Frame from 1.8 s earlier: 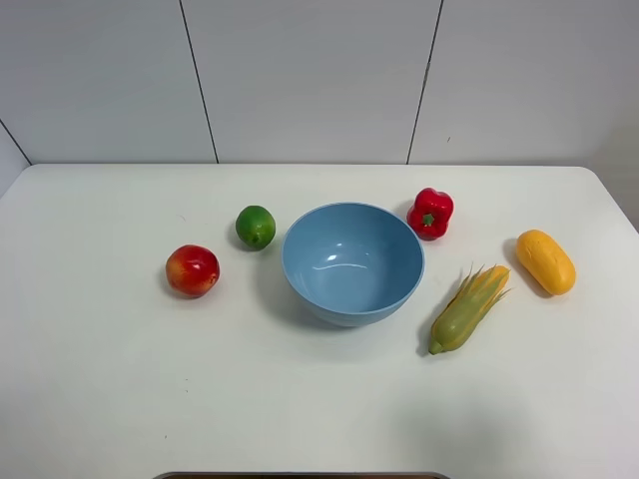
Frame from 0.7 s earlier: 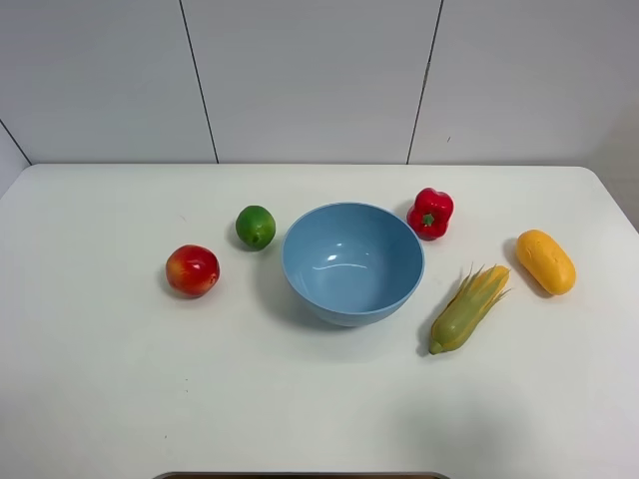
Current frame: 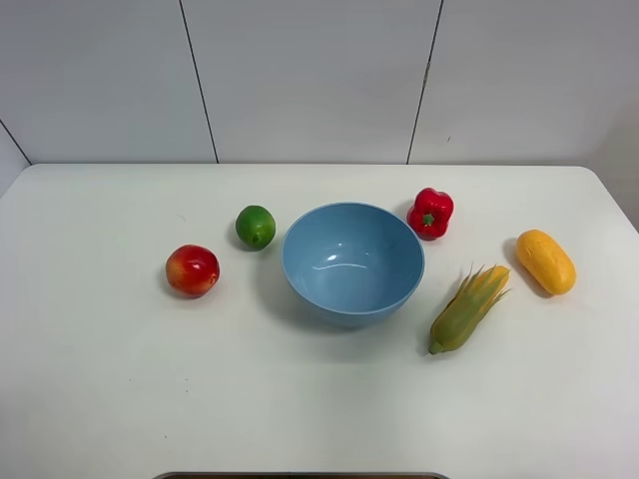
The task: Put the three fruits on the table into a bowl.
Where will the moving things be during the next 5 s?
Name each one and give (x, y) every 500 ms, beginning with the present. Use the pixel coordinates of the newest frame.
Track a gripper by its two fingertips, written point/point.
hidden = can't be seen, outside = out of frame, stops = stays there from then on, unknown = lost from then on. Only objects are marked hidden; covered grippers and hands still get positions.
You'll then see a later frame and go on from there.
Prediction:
yellow mango: (546, 262) (546, 262) (546, 262) (546, 262) (546, 262) (546, 262) (546, 262) (550, 263) (550, 263) (547, 263) (558, 217)
right gripper: outside (593, 186)/(637, 188) (553, 222)/(632, 223) (534, 258)/(601, 259) (526, 261)/(590, 260) (520, 269)/(580, 267) (520, 276)/(576, 272) (525, 277)/(574, 271) (526, 276)/(572, 269) (523, 275)/(569, 268) (533, 228)/(582, 222)

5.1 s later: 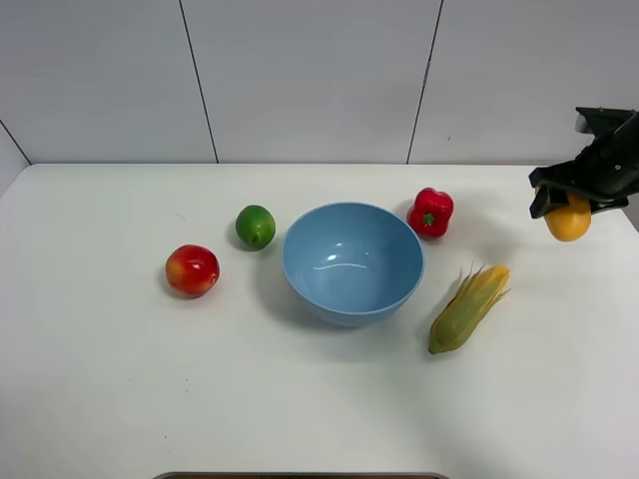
yellow mango: (560, 207) (450, 186) (379, 204) (371, 210) (368, 213) (349, 265) (355, 271) (361, 266) stops
right gripper: (534, 217)/(584, 211) (426, 206)/(470, 187) (357, 231)/(399, 210) (350, 235)/(391, 214) (346, 237)/(391, 215) (343, 240)/(394, 215) (384, 227)/(445, 198) (473, 179)/(552, 151) outside outside outside

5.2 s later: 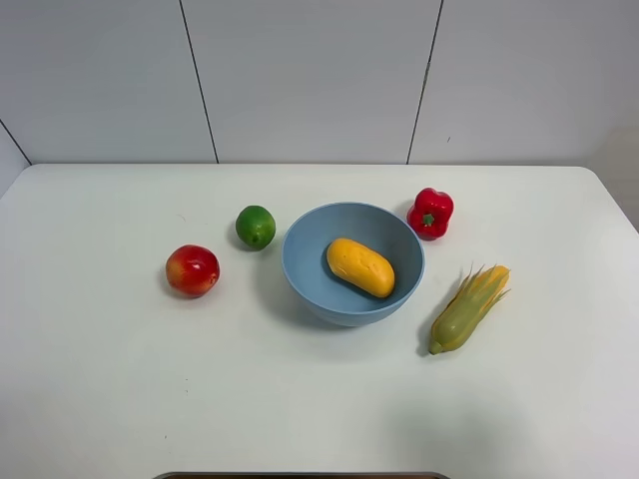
left gripper: outside outside outside outside outside outside (33, 206)/(113, 209) (69, 215)/(146, 219) (130, 231)/(202, 236) (143, 243)/(212, 250) (150, 249)/(216, 259)

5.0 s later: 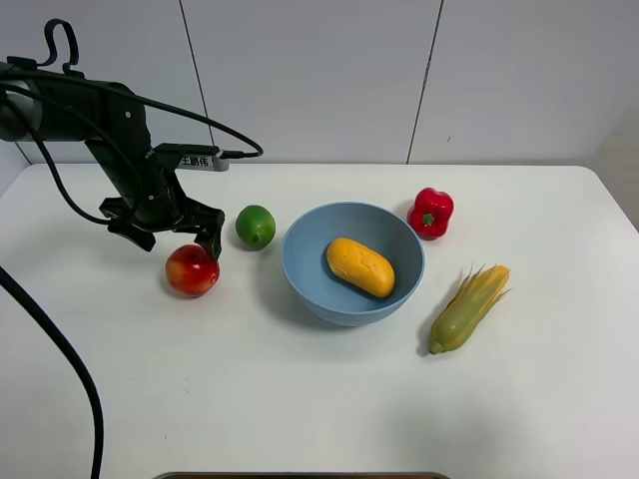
red apple: (193, 270) (193, 270) (192, 270) (191, 272) (190, 273) (186, 268) (179, 226) (206, 199) (277, 209) (317, 225) (326, 242)
left gripper: (150, 249)/(216, 259) (158, 267)/(222, 274) (164, 278)/(225, 286) (166, 284)/(224, 292) (167, 287)/(220, 295) (165, 282)/(217, 291) (156, 240)/(215, 246) (182, 211)/(246, 219) (254, 219)/(314, 230) (297, 238)/(350, 249) (308, 253)/(357, 265)

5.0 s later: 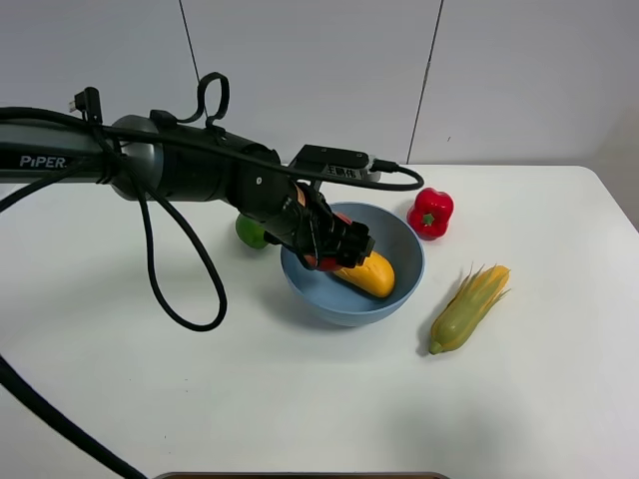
red apple: (326, 242) (325, 263) (325, 277) (327, 280) (329, 282) (328, 281) stops
left gripper: (308, 253)/(357, 265) (299, 244)/(359, 256) (280, 226)/(345, 239) (244, 197)/(305, 211) (204, 174)/(264, 190) (206, 183)/(267, 196) (208, 193)/(270, 203) (211, 203)/(274, 211) (218, 215)/(279, 221) (224, 226)/(283, 232) (227, 233)/(285, 239)

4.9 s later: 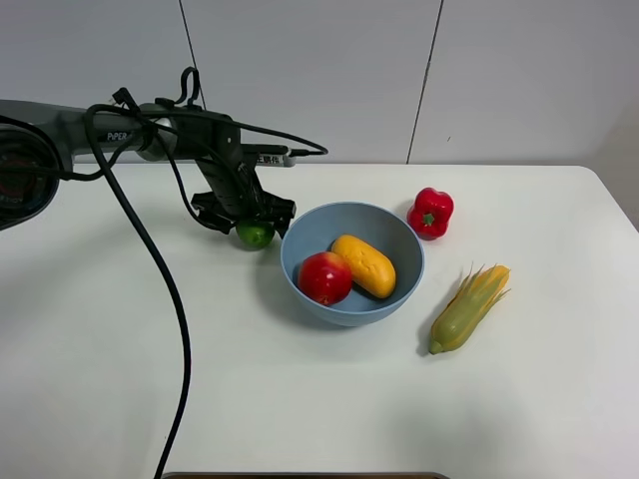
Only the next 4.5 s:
green lime: (256, 228) (256, 228) (254, 227) (251, 226) (246, 210) (226, 184) (247, 177) (301, 190) (340, 214) (350, 227)
left gripper: (227, 233)/(285, 238) (229, 234)/(282, 240) (232, 233)/(277, 239) (233, 232)/(274, 239) (227, 215)/(270, 222) (205, 189)/(254, 198) (225, 182)/(278, 194) (279, 192)/(334, 208) (321, 215)/(369, 232) (331, 227)/(378, 243)

